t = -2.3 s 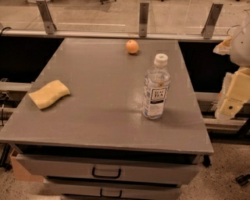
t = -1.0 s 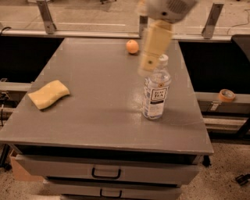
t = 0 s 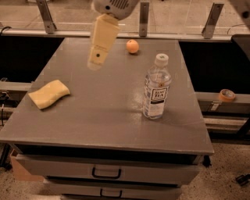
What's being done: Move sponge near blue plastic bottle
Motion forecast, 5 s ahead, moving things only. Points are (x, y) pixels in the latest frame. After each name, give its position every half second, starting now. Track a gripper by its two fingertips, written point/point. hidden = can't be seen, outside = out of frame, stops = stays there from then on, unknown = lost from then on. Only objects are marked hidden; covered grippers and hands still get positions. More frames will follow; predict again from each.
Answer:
yellow sponge: (49, 94) (49, 94) (49, 94) (49, 94) (49, 94) (49, 94) (49, 93) (50, 91) (53, 84) (60, 76) (71, 71)
robot gripper: (93, 68)/(93, 7) (64, 75)/(68, 22) (36, 81)/(42, 37) (37, 88)/(45, 47) (39, 95)/(47, 58) (41, 101)/(50, 68) (43, 104)/(53, 79) (44, 103)/(52, 83) (47, 96)/(55, 79) (54, 87)/(62, 70) (65, 80)/(72, 64)

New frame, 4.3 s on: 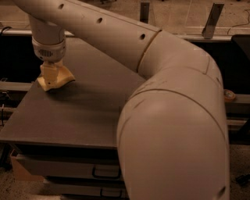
yellow sponge: (56, 78) (67, 73) (84, 63) (109, 52) (129, 52) (145, 58) (147, 68) (144, 78) (143, 85) (144, 87) (145, 88)
robot gripper: (50, 89)/(58, 72) (61, 82)/(69, 66) (78, 72)/(85, 57) (104, 61)/(110, 46) (123, 60)/(129, 46) (139, 64)/(145, 51) (140, 72)/(148, 60) (135, 82)/(146, 71) (133, 88)/(145, 78) (131, 89)/(150, 74) (128, 91)/(155, 70)

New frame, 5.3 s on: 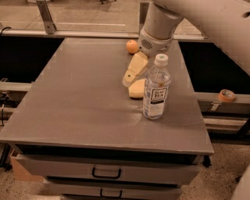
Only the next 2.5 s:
robot gripper: (125, 85)/(159, 59) (133, 69)/(170, 40) (144, 51)/(183, 21) (152, 38)/(193, 8) (151, 37)/(192, 7) (178, 17)/(219, 2)

